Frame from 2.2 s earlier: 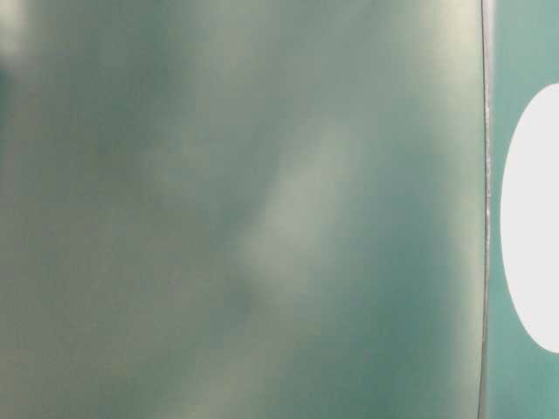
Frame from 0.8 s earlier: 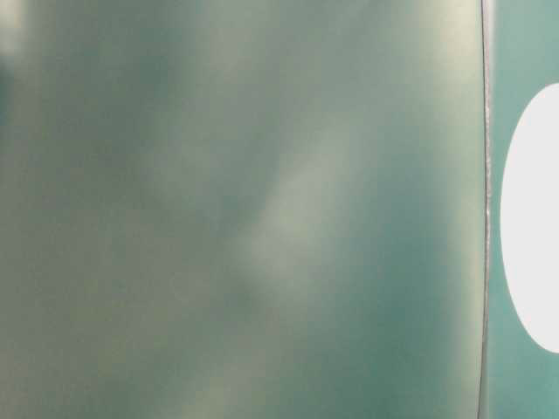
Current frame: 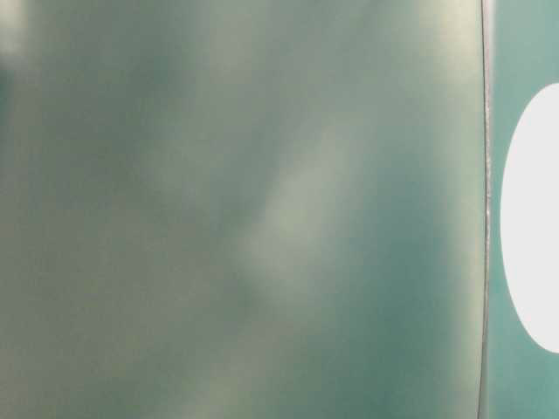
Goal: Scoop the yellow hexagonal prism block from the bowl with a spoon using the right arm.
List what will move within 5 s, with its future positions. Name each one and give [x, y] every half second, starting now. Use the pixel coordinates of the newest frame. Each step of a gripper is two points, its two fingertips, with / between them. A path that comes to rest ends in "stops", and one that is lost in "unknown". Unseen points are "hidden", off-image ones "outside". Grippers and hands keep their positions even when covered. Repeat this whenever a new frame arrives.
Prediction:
red plastic spoon: hidden hidden hidden hidden hidden hidden hidden hidden hidden [455, 17] [403, 40]

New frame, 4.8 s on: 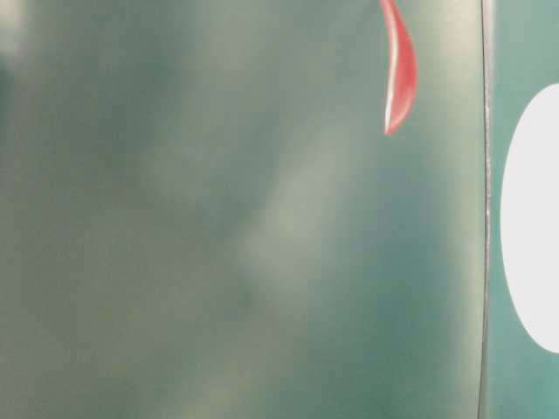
red plastic spoon: [396, 28] [416, 61] [436, 95] [471, 111] [510, 109] [522, 122] [528, 145] [515, 187] [435, 208] [363, 188] [368, 121]
robot's right gripper: outside [354, 2]/[361, 15] [380, 59]/[383, 71] [439, 85]/[434, 96] [491, 90]/[480, 102] [506, 116]/[492, 125] [512, 144]/[497, 149] [494, 185]/[480, 185] [402, 208]/[397, 206] [318, 166]/[323, 172] [312, 89]/[320, 103]

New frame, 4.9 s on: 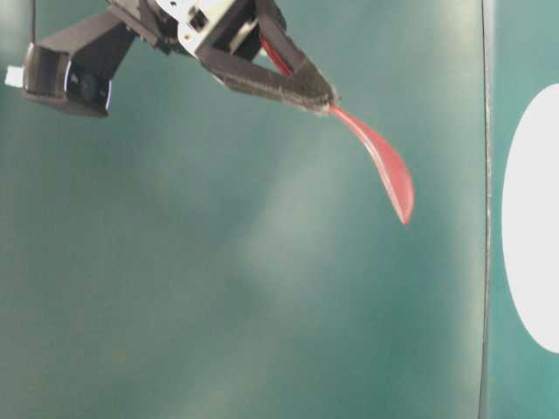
red plastic spoon: [358, 130] [417, 78] [469, 89] [521, 101] [540, 129] [540, 161] [530, 192] [528, 200] [490, 198] [432, 184] [392, 170]
yellow hexagonal block: hidden hidden hidden hidden hidden hidden hidden hidden [510, 281] [450, 261] [403, 243]
robot's right gripper: [312, 99]/[319, 112] [374, 50]/[379, 64] [470, 59]/[463, 73] [511, 95]/[498, 104] [534, 128]/[518, 132] [533, 165]/[517, 165] [516, 194]/[501, 190] [515, 199]/[499, 194] [467, 183]/[457, 178] [395, 161]/[395, 156] [347, 124]/[354, 122]

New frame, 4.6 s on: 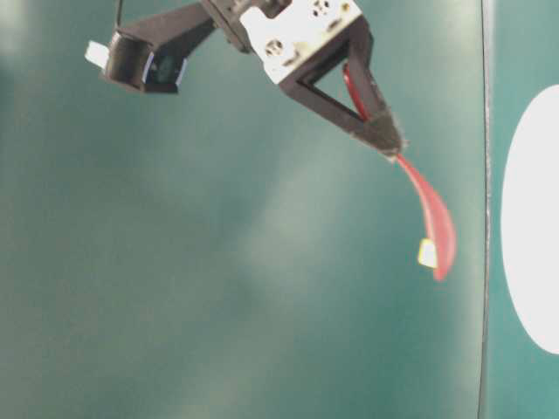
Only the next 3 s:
red plastic spoon: [417, 180] [384, 167] [350, 154] [330, 147] stops
yellow hexagonal block: [431, 254] [394, 239] [358, 224] [335, 215] [333, 217] stops
robot's right gripper: [383, 152]/[386, 147] [336, 113]/[343, 113] [318, 97]/[326, 100] [293, 111]/[302, 111] [286, 114]/[296, 114] [294, 107]/[300, 111] [294, 106]/[297, 113]

